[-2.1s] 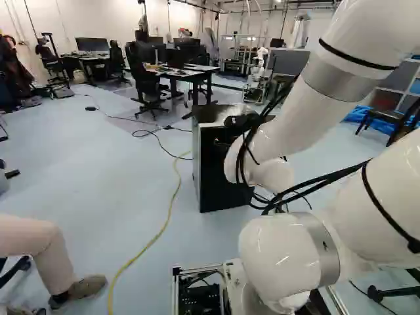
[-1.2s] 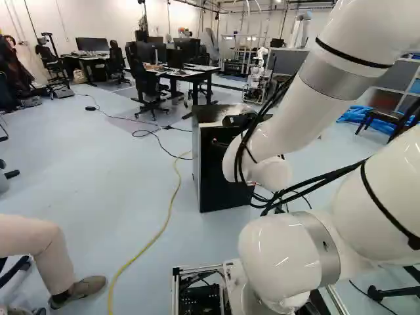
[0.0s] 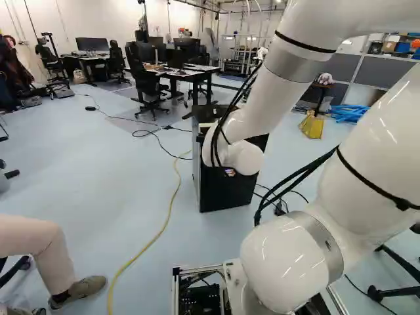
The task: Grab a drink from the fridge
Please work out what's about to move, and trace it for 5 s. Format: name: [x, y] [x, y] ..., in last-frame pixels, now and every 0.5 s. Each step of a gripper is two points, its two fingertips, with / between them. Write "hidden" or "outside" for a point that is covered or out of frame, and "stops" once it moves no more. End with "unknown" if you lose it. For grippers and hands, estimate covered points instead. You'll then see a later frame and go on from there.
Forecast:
robot's right gripper: [202, 135]/[229, 136] [197, 136]/[224, 138] [193, 138]/[219, 141] [191, 138]/[216, 142] [190, 138]/[213, 143] [190, 133]/[212, 141] [191, 130]/[212, 140] [194, 133]/[214, 143] [193, 137]/[214, 147] [194, 135]/[214, 146] [194, 133]/[214, 144]

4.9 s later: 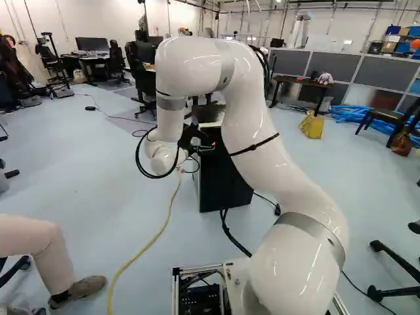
robot's right gripper: [194, 134]/[214, 144] [195, 133]/[215, 143] [197, 133]/[217, 143] [197, 133]/[218, 142] [197, 134]/[218, 141] [198, 133]/[218, 140] [199, 132]/[219, 139] [201, 131]/[221, 138] [201, 131]/[222, 138] stops

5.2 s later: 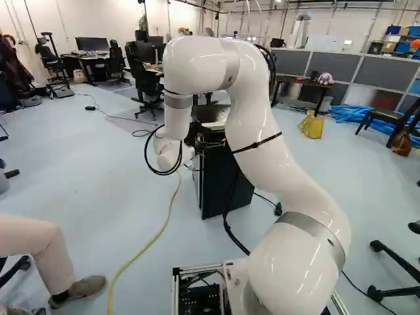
black mini fridge door: [232, 169] [233, 172] [234, 173] [234, 173] [234, 174] [235, 175] [236, 177] [238, 179] [241, 181] [244, 184] [247, 186]
robot's right gripper: [204, 134]/[225, 141] [206, 135]/[226, 142] [207, 136]/[228, 144] [209, 139]/[230, 146] [211, 140]/[233, 148] [214, 142]/[236, 149] [217, 145]/[239, 152] [220, 149]/[244, 156] [224, 153]/[249, 160] [229, 158]/[256, 164] [237, 161]/[266, 168]

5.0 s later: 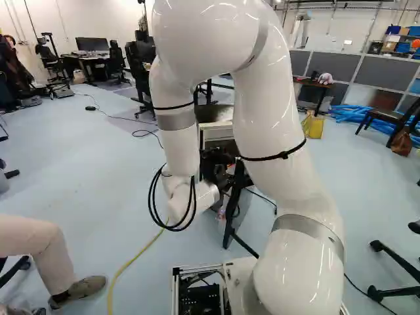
black mini fridge door: [247, 186] [251, 187] [255, 188] [259, 189] [266, 191] [274, 192] [281, 192] [287, 190] [292, 189] [295, 187] [295, 186]
robot's right gripper: [237, 161]/[266, 168] [246, 164]/[275, 170] [254, 164]/[283, 172] [264, 164]/[292, 174] [274, 165]/[301, 177] [286, 166]/[311, 181] [299, 165]/[320, 183] [311, 165]/[329, 184] [324, 164]/[337, 185] [334, 163]/[343, 185] [327, 163]/[343, 184]

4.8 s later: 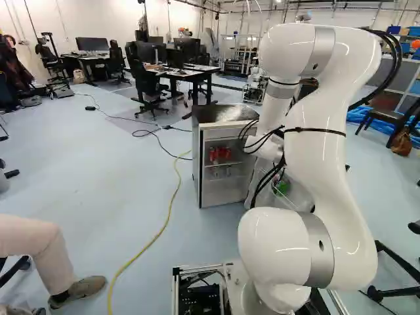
robot's right gripper: [332, 164]/[343, 186] [317, 160]/[339, 178] [295, 155]/[324, 167] [275, 149]/[304, 156] [259, 144]/[287, 148] [243, 145]/[270, 146] [230, 152]/[254, 150] [227, 157]/[249, 155] [227, 159]/[249, 157] [225, 162]/[246, 159] [221, 161]/[241, 157]

